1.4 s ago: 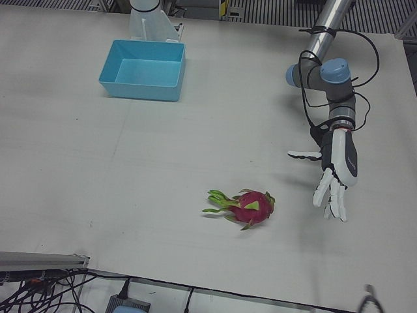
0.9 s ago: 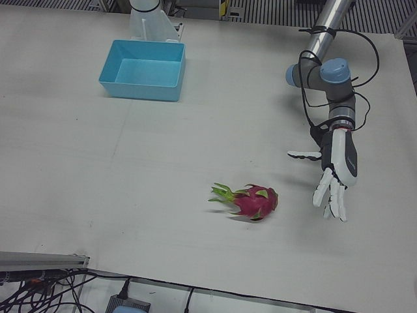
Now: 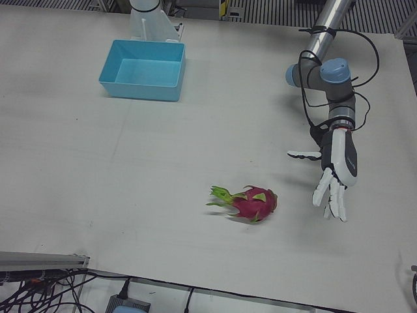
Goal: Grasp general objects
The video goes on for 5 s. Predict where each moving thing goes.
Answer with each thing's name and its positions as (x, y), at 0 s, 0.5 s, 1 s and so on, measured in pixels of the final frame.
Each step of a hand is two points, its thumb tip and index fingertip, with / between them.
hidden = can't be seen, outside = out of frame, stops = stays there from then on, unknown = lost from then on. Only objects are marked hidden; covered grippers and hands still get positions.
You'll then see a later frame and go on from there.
pink dragon fruit: (249, 203) (249, 203) (249, 203) (249, 203) (249, 203) (249, 203) (249, 203) (249, 202) (247, 200) (244, 194) (240, 189)
five-fingered robot hand: (288, 153)/(316, 205) (282, 152)/(307, 204) (271, 155)/(287, 210) (259, 159)/(265, 217) (249, 163)/(248, 223) (250, 170)/(250, 229) (250, 176)/(252, 233) (246, 177)/(251, 226) (241, 177)/(249, 220) (235, 172)/(248, 214) (228, 168)/(247, 209)

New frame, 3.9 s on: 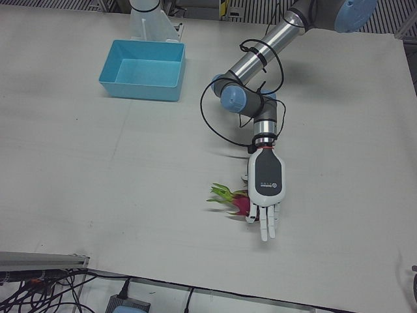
pink dragon fruit: (248, 202) (245, 196) (241, 190) (237, 184) (202, 159) (164, 133) (146, 101) (132, 68) (128, 53) (128, 46) (128, 39)
five-fingered robot hand: (243, 178)/(250, 221) (236, 173)/(248, 216) (229, 169)/(247, 210) (223, 164)/(246, 205) (196, 138)/(201, 181) (168, 110)/(154, 156) (158, 82)/(129, 120) (151, 53)/(109, 81) (148, 39)/(103, 63) (146, 31)/(103, 54) (143, 23)/(104, 44)

